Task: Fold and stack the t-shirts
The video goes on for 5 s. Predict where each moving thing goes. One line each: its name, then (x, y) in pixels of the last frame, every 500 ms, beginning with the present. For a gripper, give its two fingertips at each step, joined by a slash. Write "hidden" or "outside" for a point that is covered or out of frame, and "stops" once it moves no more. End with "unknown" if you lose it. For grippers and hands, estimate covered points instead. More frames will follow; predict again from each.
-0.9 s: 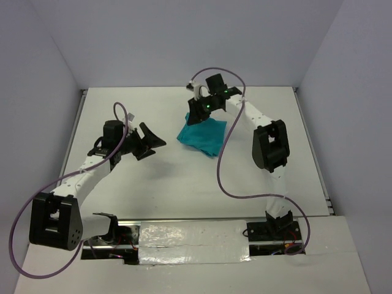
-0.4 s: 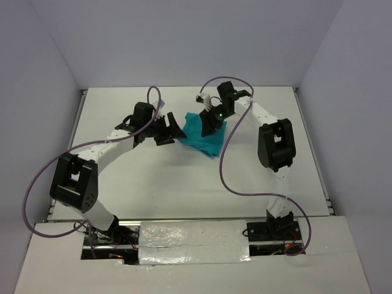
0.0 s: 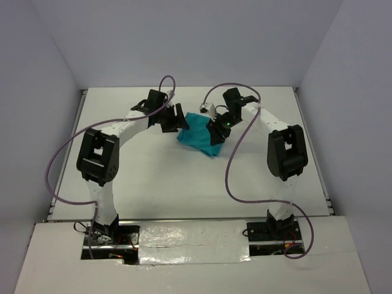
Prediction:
folded teal t-shirt: (203, 134) (203, 135) (203, 137) (203, 139) (204, 140) (205, 140) (207, 140) stops
robot's left gripper: (178, 131)/(189, 128) (182, 127)/(191, 125) (184, 132)/(191, 130) (185, 132)/(191, 130) (180, 122)/(189, 119) (174, 136)/(184, 133) (183, 148)/(193, 145) (187, 142)/(196, 139) (191, 145)/(200, 142) (190, 144)/(199, 140) (194, 139)/(203, 137)
robot's right gripper: (211, 145)/(214, 139) (210, 148)/(212, 143) (209, 160)/(211, 155) (208, 160)/(210, 154) (200, 121)/(201, 119) (192, 124)/(194, 122) (196, 125)/(198, 124) (201, 123)/(202, 122) (204, 121)/(206, 121) (205, 120)/(210, 120) (211, 112)/(215, 111)

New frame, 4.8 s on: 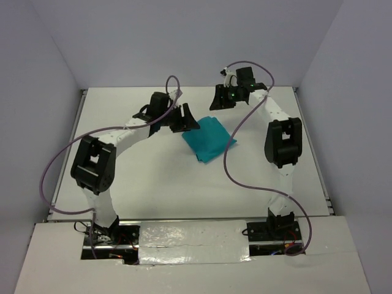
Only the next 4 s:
robot's left gripper: (190, 130)/(200, 128) (202, 156)/(210, 154) (207, 157)/(215, 155) (204, 155)/(214, 153) (192, 132)/(206, 133) (171, 131)/(187, 129) (162, 133)/(178, 131) (160, 138)/(175, 136) (160, 139)/(175, 138)
robot's right gripper: (209, 110)/(215, 109) (215, 127)/(216, 127) (220, 134)/(220, 134) (221, 124)/(223, 124) (228, 114)/(235, 109) (235, 125)/(250, 113) (241, 128)/(258, 118) (242, 127)/(261, 118) (243, 128)/(261, 121)

